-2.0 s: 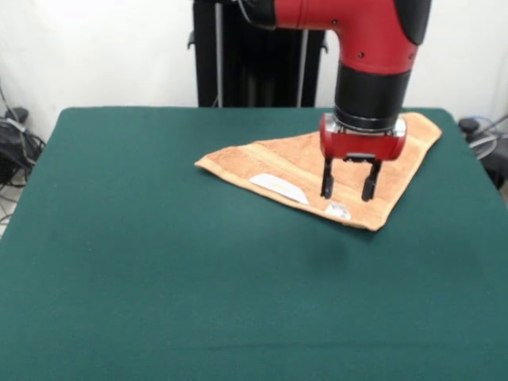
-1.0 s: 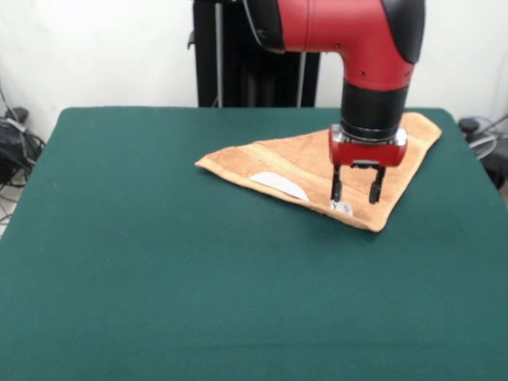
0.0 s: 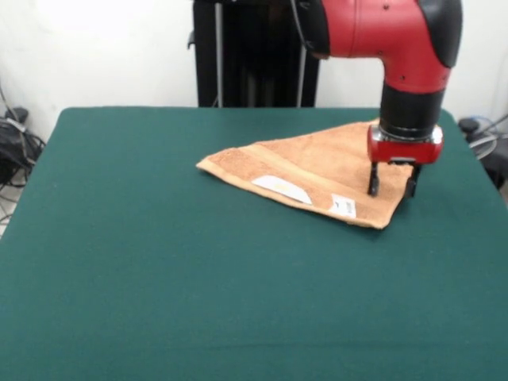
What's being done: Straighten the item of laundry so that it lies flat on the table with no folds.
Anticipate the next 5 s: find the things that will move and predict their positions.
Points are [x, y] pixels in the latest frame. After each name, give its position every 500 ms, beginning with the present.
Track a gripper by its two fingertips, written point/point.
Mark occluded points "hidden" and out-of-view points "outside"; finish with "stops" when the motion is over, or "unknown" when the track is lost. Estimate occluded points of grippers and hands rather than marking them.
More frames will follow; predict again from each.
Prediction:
orange towel: [341, 168] [341, 169] [341, 169] [341, 170] [341, 171] [342, 172] [347, 172] [374, 179] [405, 212] [404, 227] [404, 227]
gripper: [406, 195]/[380, 195] [406, 198]/[380, 196] [406, 200]/[379, 198] [397, 202]/[377, 201] [385, 203]/[384, 203] [388, 196]/[388, 196] [415, 151]/[415, 151] [467, 146]/[466, 146] outside/[504, 169] outside outside

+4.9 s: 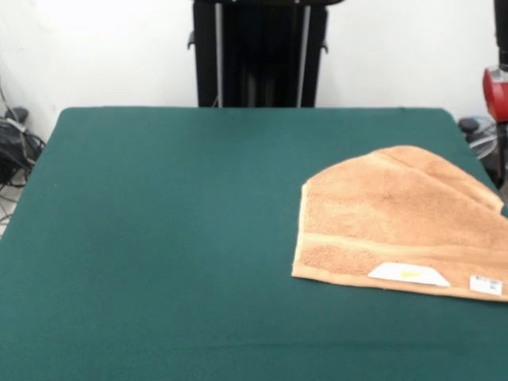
gripper: outside [503, 151]/[459, 154] [409, 149]/[370, 149] [324, 188]/[289, 185] [269, 207]/[237, 203] [284, 206]/[252, 203] [294, 207]/[261, 203] [294, 217]/[263, 214] [295, 224]/[266, 222] [304, 226]/[274, 224] [307, 231]/[277, 229]

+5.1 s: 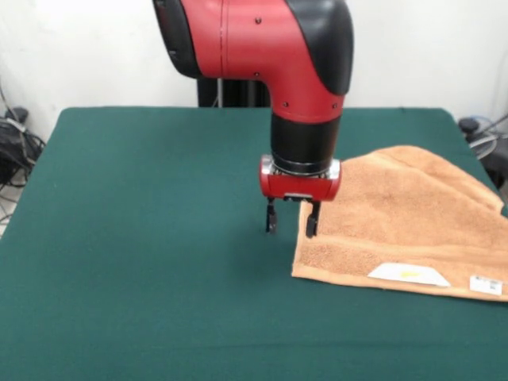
gripper: [307, 233]/[278, 231] [309, 238]/[281, 237] [309, 239]/[281, 237] [302, 239]/[291, 239] [296, 239]/[296, 239] [292, 236]/[292, 236] [266, 227]/[266, 227] [236, 243]/[236, 243] [270, 237]/[237, 238] [291, 231]/[257, 232] [304, 230]/[271, 232]

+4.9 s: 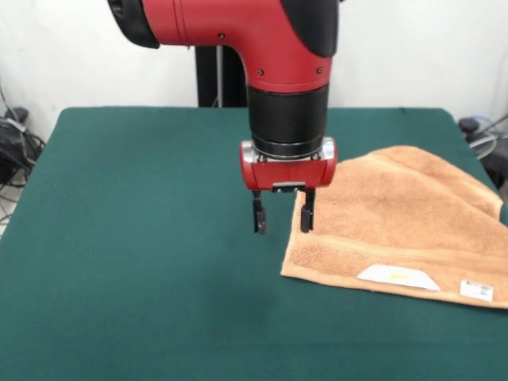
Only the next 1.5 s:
gripper: [304, 230]/[270, 232] [310, 244]/[279, 247] [315, 248]/[285, 251] [318, 249]/[288, 252]

